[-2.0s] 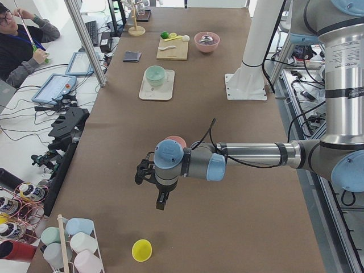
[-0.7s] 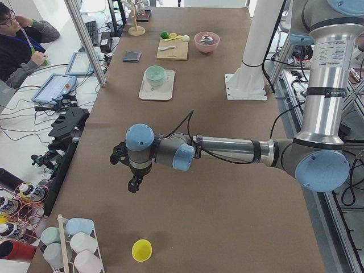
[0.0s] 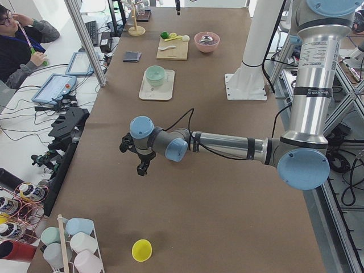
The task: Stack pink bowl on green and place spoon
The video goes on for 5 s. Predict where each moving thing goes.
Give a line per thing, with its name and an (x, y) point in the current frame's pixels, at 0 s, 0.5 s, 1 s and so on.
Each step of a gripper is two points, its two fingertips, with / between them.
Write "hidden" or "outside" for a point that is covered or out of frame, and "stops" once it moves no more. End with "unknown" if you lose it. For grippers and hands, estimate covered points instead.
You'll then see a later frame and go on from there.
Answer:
small pink bowl: hidden (173, 147) (173, 147) (173, 143) (167, 123) (162, 102) (159, 90) (156, 79) (154, 69) (154, 70) (155, 72)
robot's left gripper: (145, 173)/(153, 157) (158, 163)/(165, 148) (167, 159)/(171, 150) (169, 154)/(170, 154) (167, 141)/(167, 140) (160, 107)/(160, 106) (165, 81)/(165, 81) (158, 74)/(158, 74) (156, 76)/(156, 75) (155, 77)/(155, 76) (157, 79)/(157, 78)
robot's right gripper: (179, 16)/(177, 11) (178, 23)/(177, 18) stops

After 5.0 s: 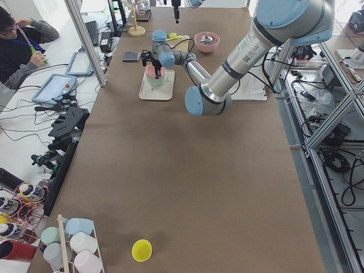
robot's left gripper: (157, 79)/(157, 78) (158, 80)/(158, 80) (158, 81)/(158, 78) (156, 83)/(156, 73) (152, 93)/(153, 81) (143, 122)/(151, 109) (138, 167)/(150, 152) (139, 174)/(151, 158) stops
robot's right gripper: (177, 24)/(176, 20) (177, 24)/(176, 20) (177, 24)/(176, 20) (177, 24)/(175, 20) (175, 27)/(174, 22) (172, 34)/(171, 29) (171, 46)/(169, 40) (171, 49)/(170, 44) (172, 49)/(171, 46) stops

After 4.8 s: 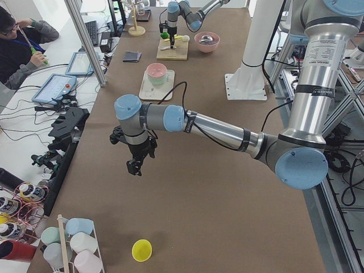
white spoon: (168, 48) (160, 47) (154, 49) (153, 56) (151, 63) (152, 68) (154, 71) (157, 73) stops
robot's left gripper: (140, 174)/(152, 158) (140, 175)/(152, 158) (140, 175)/(152, 159) (140, 175)/(152, 159) (140, 175)/(152, 159) (140, 175)/(152, 159) (140, 176)/(152, 160) (140, 175)/(152, 159) (139, 175)/(151, 158) (149, 185)/(156, 167) (163, 199)/(169, 180)
robot's right gripper: (171, 49)/(171, 48) (167, 49)/(167, 48) (160, 52)/(160, 51) (152, 63)/(153, 62) (154, 71)/(155, 69) (158, 73)/(159, 71) (160, 74)/(161, 72) (159, 74)/(161, 71) (156, 72)/(162, 64) (152, 57)/(157, 50) (151, 38)/(154, 32)

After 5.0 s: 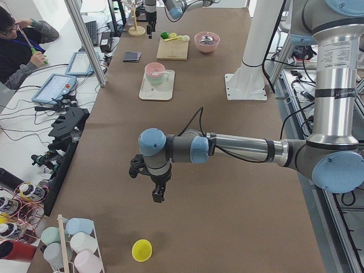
robot's left gripper: (162, 199)/(168, 180) (174, 198)/(178, 177) (173, 197)/(177, 176) (173, 197)/(178, 176) (171, 195)/(176, 175) stops
robot's right gripper: (151, 39)/(154, 33) (155, 22)/(157, 17) (169, 10)/(169, 6) (185, 6)/(186, 2) (189, 6)/(190, 1) stops

